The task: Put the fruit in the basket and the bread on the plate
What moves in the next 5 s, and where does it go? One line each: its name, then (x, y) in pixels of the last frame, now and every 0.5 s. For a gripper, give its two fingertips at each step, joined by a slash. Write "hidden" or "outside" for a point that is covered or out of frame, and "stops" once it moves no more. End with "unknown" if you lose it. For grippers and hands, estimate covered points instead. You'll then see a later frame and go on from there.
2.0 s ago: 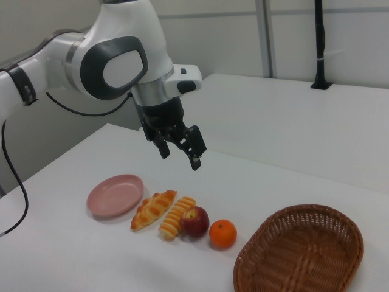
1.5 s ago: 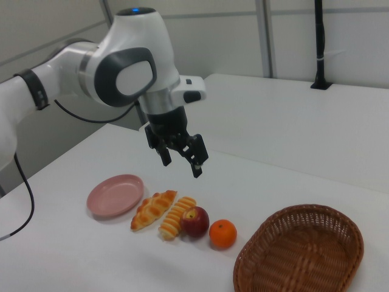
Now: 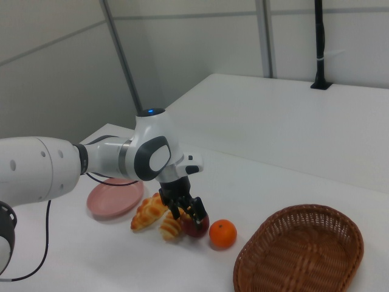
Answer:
red apple: (194, 222) (221, 213) (248, 205) (263, 210) (263, 236) (263, 261) (263, 275) stops
orange: (223, 234) (227, 235) (231, 236) stops
striped bread roll: (178, 218) (178, 218) (178, 218) (178, 218) (178, 218) (178, 218) (179, 218) (180, 219) (182, 220) (163, 213) (142, 204)
gripper: (199, 228)/(178, 218) (211, 225)/(194, 217) (236, 195)/(219, 180) (299, 234)/(275, 218) (313, 252)/(289, 235) (276, 217)/(251, 201) (202, 199)/(182, 188) (192, 215)/(173, 206) (191, 221)/(180, 215) (185, 203)/(181, 201) (139, 176)/(136, 175)

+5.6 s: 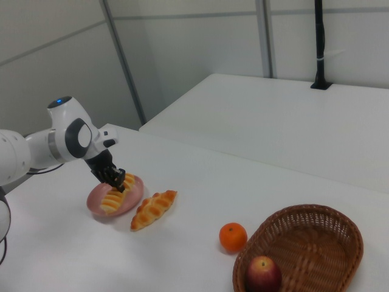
orange: (233, 237) (233, 237) (233, 238) (236, 239) (239, 240) (239, 236) (235, 223) (248, 215) (278, 222) (293, 254) (300, 260)
gripper: (123, 190)/(120, 190) (132, 184)/(119, 182) (162, 185)/(145, 179) (210, 208)/(193, 199) (232, 239)/(215, 227) (244, 248)/(226, 235) (242, 245)/(228, 235) (236, 204)/(221, 196) (287, 241)/(270, 228) (291, 258)/(271, 243) (227, 192)/(205, 183)

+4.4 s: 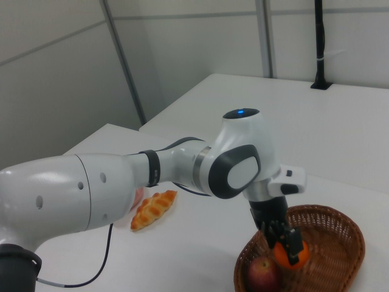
orange: (291, 253) (298, 259) (306, 264) (311, 269) stops
braided golden bread: (153, 210) (153, 210) (153, 210) (153, 210) (153, 210) (153, 205) (153, 194) (149, 186) (127, 190) (106, 193) (102, 194)
gripper: (294, 262)/(275, 248) (251, 207)/(228, 195) (172, 197)/(150, 193) (160, 209)/(140, 205) (153, 212)/(136, 209) (149, 216)/(143, 215) (149, 210)/(148, 210) (138, 185)/(137, 185) (95, 183)/(93, 183) (96, 191)/(92, 191) (101, 170)/(85, 171)

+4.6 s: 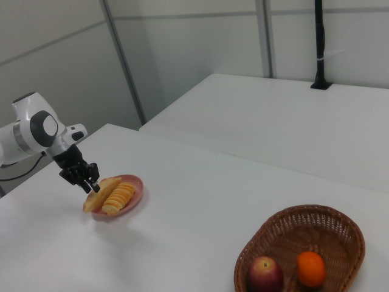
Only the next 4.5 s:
gripper: (98, 190)/(91, 191) (105, 162)/(86, 163) (146, 154)/(127, 149) (187, 183)/(167, 170) (170, 182)/(147, 171) (150, 181)/(124, 172) (178, 167)/(151, 158) (186, 169)/(159, 157) stops

